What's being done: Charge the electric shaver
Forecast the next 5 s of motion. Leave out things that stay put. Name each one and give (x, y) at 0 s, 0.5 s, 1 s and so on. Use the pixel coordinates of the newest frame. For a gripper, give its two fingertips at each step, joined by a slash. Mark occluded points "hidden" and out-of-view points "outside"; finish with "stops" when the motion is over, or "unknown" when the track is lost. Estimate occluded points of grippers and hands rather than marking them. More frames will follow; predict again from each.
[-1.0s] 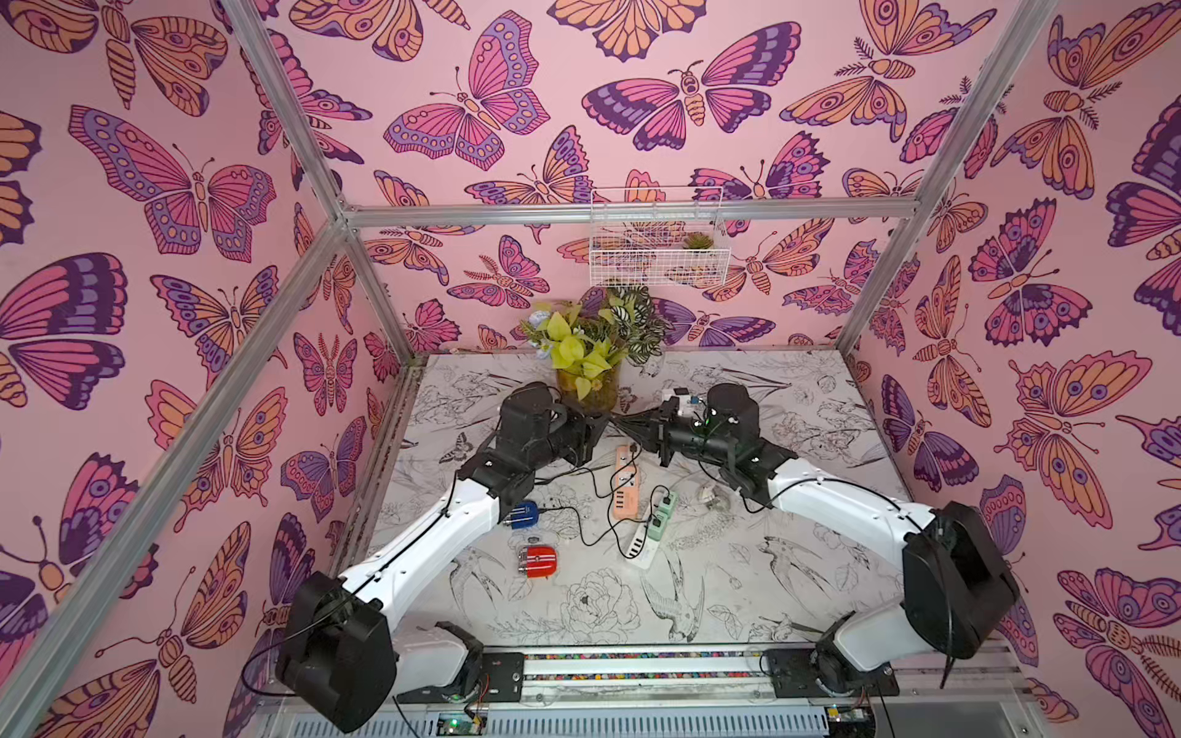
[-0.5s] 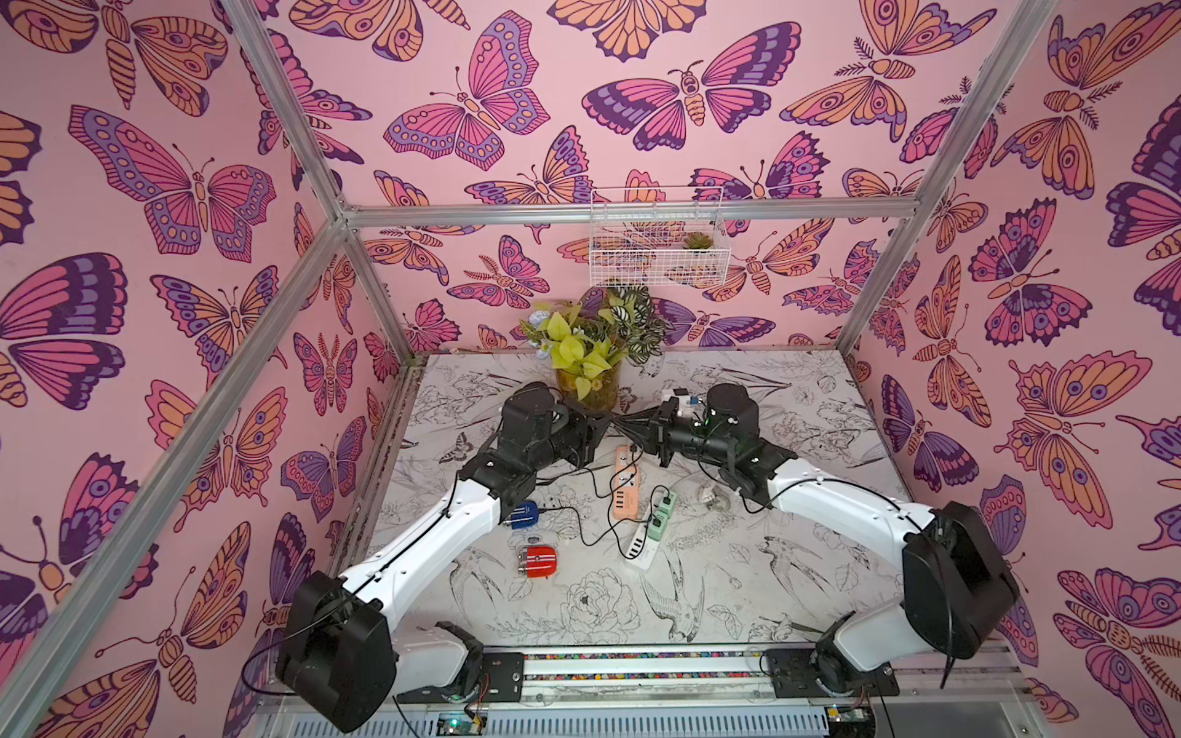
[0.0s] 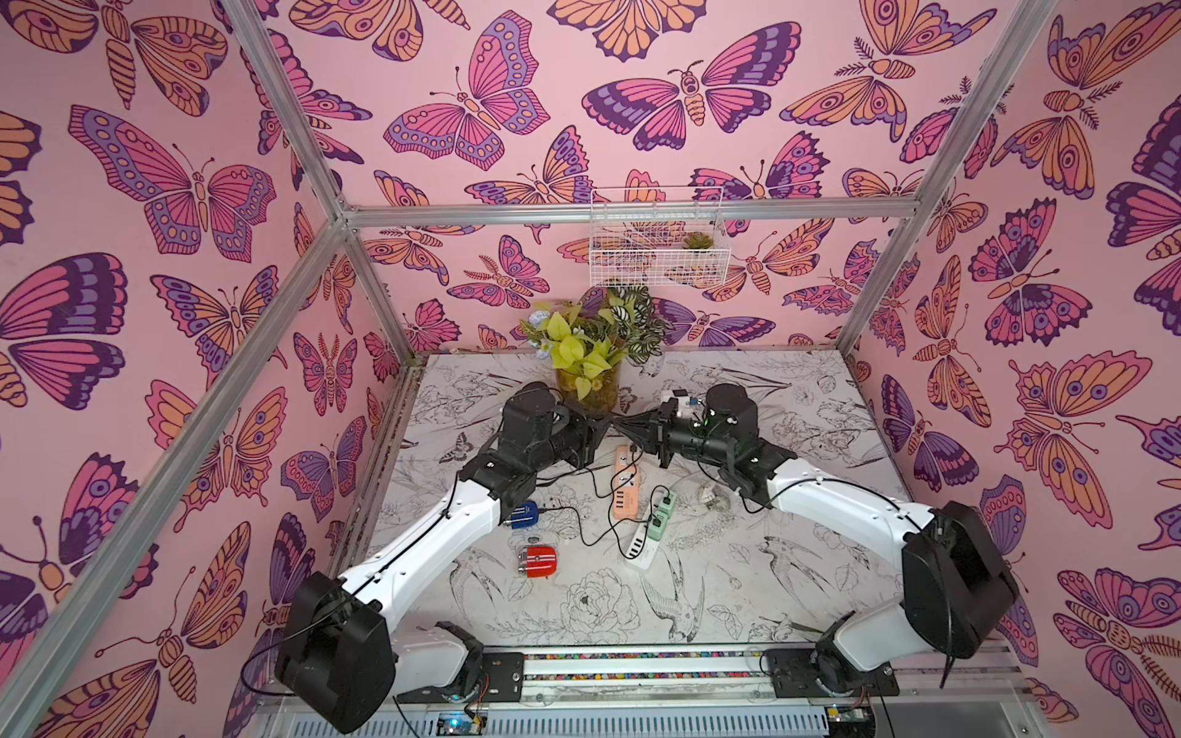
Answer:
red electric shaver: (537, 561) (537, 561) (537, 561) (537, 565) (543, 545) (552, 514) (563, 502) stops
black charging cable: (631, 506) (637, 513) (644, 523) stops
robot's left gripper: (611, 417)/(611, 416) (554, 525)/(562, 492) (536, 580)/(541, 538) (536, 590)/(538, 554) (536, 588)/(539, 559) (547, 529)/(555, 499) (562, 516)/(576, 489) stops
robot's right gripper: (616, 422)/(616, 423) (633, 457)/(634, 458) (628, 485)/(628, 486) (627, 484)/(628, 485) (627, 482)/(627, 483) (613, 505)/(614, 505) (595, 519)/(596, 519) (587, 515)/(588, 515) stops

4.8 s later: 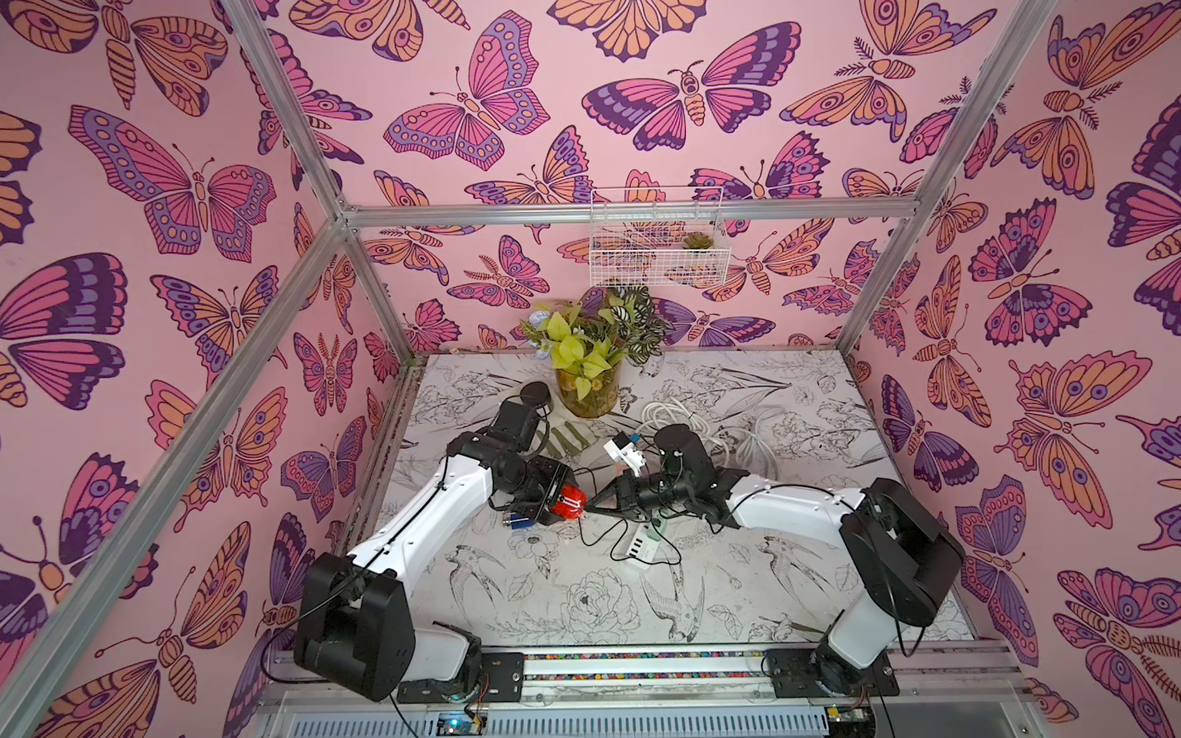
red electric shaver: (565, 500) (568, 502) (569, 502) (565, 505) (555, 522) (546, 540) (541, 559) stops
black charging cable: (640, 531) (640, 531) (640, 531) (640, 533) (639, 539) (637, 546) (638, 553) stops
robot's left gripper: (565, 517)/(577, 489) (570, 519)/(578, 489) (572, 519)/(580, 489) (570, 521)/(578, 491) (574, 524)/(579, 493) (557, 533)/(562, 502) (538, 578)/(544, 549) (544, 580)/(551, 547) (535, 571)/(547, 521) (433, 522)/(473, 481) (431, 509)/(480, 498)
robot's right gripper: (586, 507)/(587, 508) (588, 506)/(589, 507) (587, 507)/(588, 507) (584, 508)/(585, 508) (588, 492)/(598, 498) (643, 459)/(657, 466) (658, 464)/(674, 471) (659, 466)/(675, 473) (684, 459)/(721, 473) (791, 448)/(847, 466) (794, 472)/(844, 485)

